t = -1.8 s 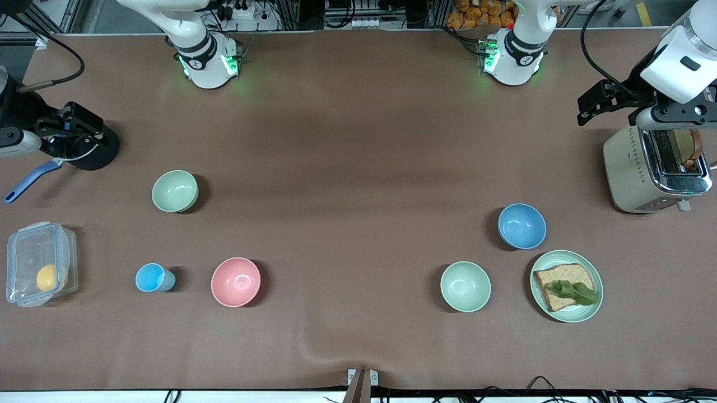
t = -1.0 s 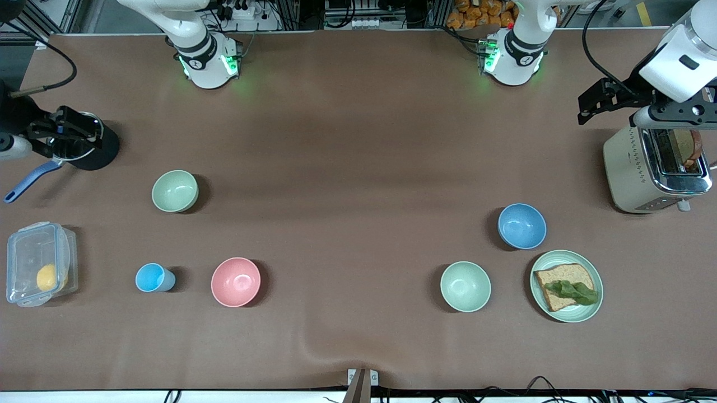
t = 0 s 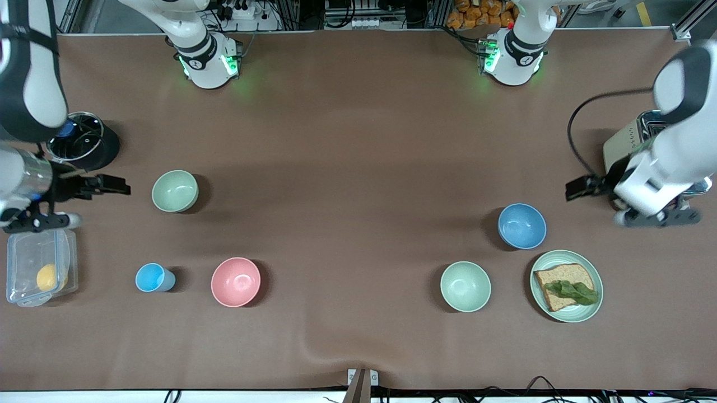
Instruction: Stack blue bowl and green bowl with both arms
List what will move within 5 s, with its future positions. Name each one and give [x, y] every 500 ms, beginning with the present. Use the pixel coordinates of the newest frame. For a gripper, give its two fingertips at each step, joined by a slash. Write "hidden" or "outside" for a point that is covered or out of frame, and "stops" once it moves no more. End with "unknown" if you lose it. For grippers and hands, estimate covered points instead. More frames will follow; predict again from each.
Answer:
green bowl: [175, 191] [175, 191] [175, 191] [175, 191] [175, 191] [175, 192] [174, 195] [174, 194] [179, 192] [218, 188] [257, 184]
blue bowl: [522, 226] [522, 226] [522, 226] [522, 226] [522, 226] [522, 226] [522, 226] [518, 229] [519, 239] [507, 239] [496, 240]
robot's left gripper: [568, 199]/[608, 197] [537, 231]/[571, 230] [527, 233]/[559, 232] [520, 226]/[549, 225] [514, 215]/[542, 214] [522, 224]/[552, 223] [524, 233]/[550, 232] [532, 234]/[537, 234] [541, 240]/[543, 240] [560, 246]/[562, 245] [515, 234]/[516, 233]
robot's right gripper: [93, 196]/[128, 191] [110, 206]/[141, 200] [118, 210]/[148, 202] [130, 209]/[158, 199] [139, 210]/[163, 200] [149, 208]/[164, 201] [157, 206]/[158, 206] [156, 205]/[157, 205] [160, 204]/[161, 203] [189, 197]/[190, 197] [235, 188]/[236, 187]

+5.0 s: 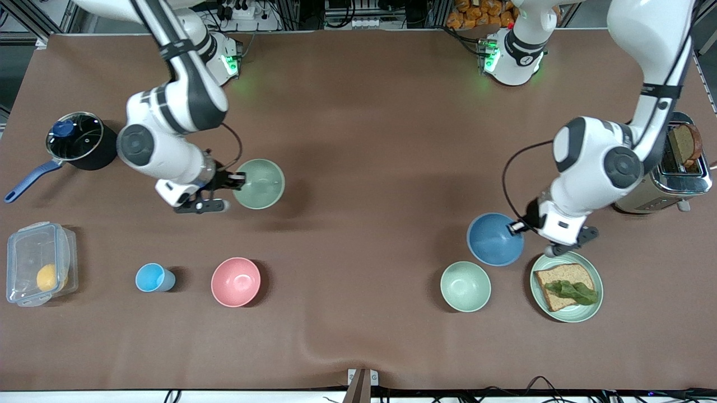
green bowl: [259, 184] [295, 177] [332, 170] [352, 166] stops
blue bowl: [495, 240] [463, 227] [432, 214] [408, 206] [395, 203] [382, 199] [367, 184] [356, 171] [353, 167] stops
robot's left gripper: [513, 233]/[514, 233] [477, 214]/[479, 214] [440, 202]/[442, 201] [420, 197]/[422, 196] [410, 196]/[411, 195] [399, 192]/[400, 191] [383, 179]/[385, 178] [374, 164]/[376, 163] [370, 160]/[372, 159] stops
robot's right gripper: [236, 187]/[238, 187] [288, 176]/[290, 176] [319, 167]/[320, 167] [336, 164]/[337, 164] [326, 167]/[337, 171] [309, 166]/[330, 182] [317, 163]/[329, 185] stops

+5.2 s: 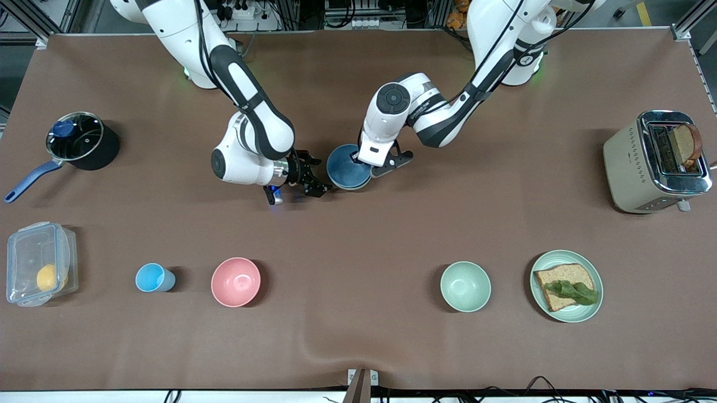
robot's left gripper: [365, 161]/[368, 160] [355, 175]/[376, 164] [379, 200]/[403, 184] [434, 221]/[462, 206] [501, 227]/[534, 218] [524, 228]/[559, 224] [530, 220]/[564, 216] [518, 199]/[550, 196] [554, 184]/[593, 179] [561, 163]/[604, 161] [565, 154]/[611, 154]
robot's right gripper: [320, 163]/[331, 186] [321, 163]/[331, 186] [320, 164]/[330, 187] [293, 166]/[306, 189] [256, 166]/[273, 188] [200, 170]/[221, 189] [130, 181]/[160, 191] [85, 172]/[123, 172] [48, 146]/[94, 143] [62, 148]/[107, 144] [64, 147]/[109, 144]

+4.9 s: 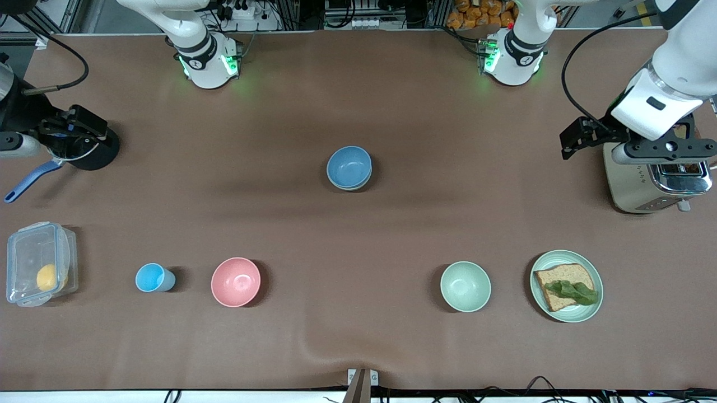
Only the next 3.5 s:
robot's left gripper: [565, 157]/[611, 156] [575, 132]/[623, 135] [581, 129]/[629, 130] [577, 129]/[625, 130] [576, 130]/[623, 132] [580, 131]/[628, 132] [604, 135]/[651, 134] [609, 137]/[656, 136]

